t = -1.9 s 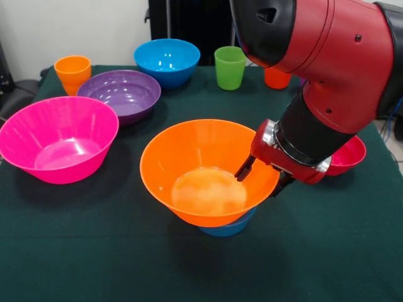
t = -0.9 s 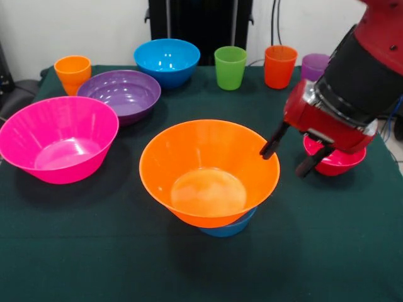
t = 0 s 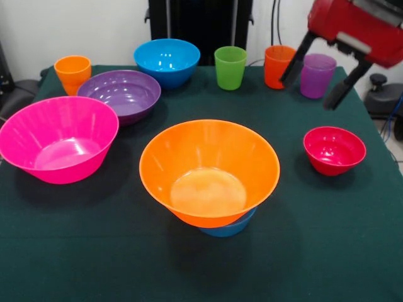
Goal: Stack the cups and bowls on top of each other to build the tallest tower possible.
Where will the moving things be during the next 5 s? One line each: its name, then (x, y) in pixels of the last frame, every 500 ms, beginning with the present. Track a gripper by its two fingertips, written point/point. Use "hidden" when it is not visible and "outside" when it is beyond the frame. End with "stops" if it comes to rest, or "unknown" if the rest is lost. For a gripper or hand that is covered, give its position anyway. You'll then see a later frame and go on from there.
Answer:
gripper: (325, 108)/(292, 91) (319, 72)/(284, 54) (293, 91)/(258, 73) (274, 112)/(240, 95) (267, 129)/(233, 112) (248, 148)/(214, 132) (242, 169)/(210, 154) (242, 183)/(211, 169) (231, 192)/(199, 178) (226, 196)/(195, 184) (237, 199)/(207, 189)

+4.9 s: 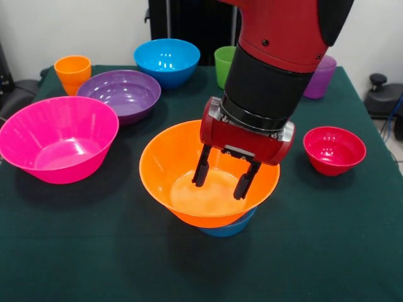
large orange bowl: (210, 173) (210, 173) (210, 173) (210, 173) (211, 173) (214, 173) (219, 172) (223, 171) (225, 171) (221, 172) (214, 173)
gripper: (233, 198)/(203, 188) (244, 201)/(215, 192) (248, 202)/(220, 195) (249, 202)/(222, 194) (251, 198)/(224, 191) (254, 195)/(228, 188) (260, 194)/(235, 188) (268, 194)/(242, 189) (272, 195)/(246, 189) (274, 194)/(247, 188) (278, 182)/(249, 176)

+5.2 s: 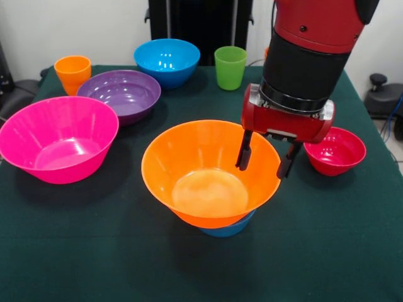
large orange bowl: (211, 174) (211, 174) (211, 174) (211, 174) (211, 174) (211, 174) (208, 173) (206, 173) (201, 172) (194, 173) (193, 173)
gripper: (278, 178)/(248, 172) (279, 177)/(249, 170) (286, 177)/(256, 170) (298, 177)/(268, 171) (300, 178)/(271, 172) (287, 180)/(260, 174) (276, 181)/(250, 174) (275, 179)/(249, 172) (262, 175)/(261, 175) (259, 173)/(259, 173) (259, 173)/(259, 173)

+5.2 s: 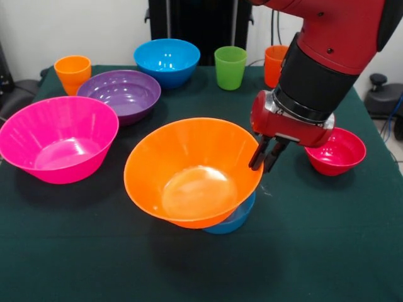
large orange bowl: (194, 172) (206, 172) (211, 172) (209, 173) (212, 173) (224, 171) (237, 170) (233, 170) (224, 170) (220, 169) (220, 169)
gripper: (260, 172)/(260, 172) (274, 169)/(274, 169) (278, 169)/(278, 169) (274, 171)/(274, 171) (276, 171)/(276, 171) (289, 169)/(289, 169) (303, 168)/(303, 168) (301, 168)/(301, 168) (288, 165)/(288, 165) stops

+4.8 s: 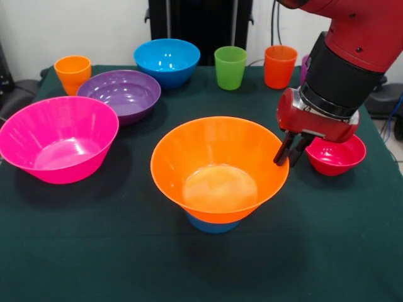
gripper: (285, 167)/(285, 167) (285, 167)/(285, 167) (285, 168)/(285, 168) (285, 169)/(285, 169) (296, 171)/(272, 165) (294, 169)/(270, 163) (307, 154)/(283, 148) (329, 131)/(302, 125) (346, 74)/(317, 67) (366, 17)/(338, 11) (356, 25)/(329, 20)

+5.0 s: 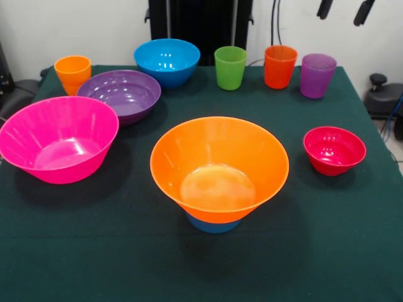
gripper: (356, 25)/(329, 20) (345, 48)/(319, 44) (333, 58)/(308, 53) (328, 56)/(304, 51) (337, 51)/(314, 47) (354, 53)/(331, 50) (349, 68)/(327, 65) (341, 76)/(319, 73) (338, 75)/(317, 72) (348, 50)/(326, 47) (353, 40)/(332, 38)

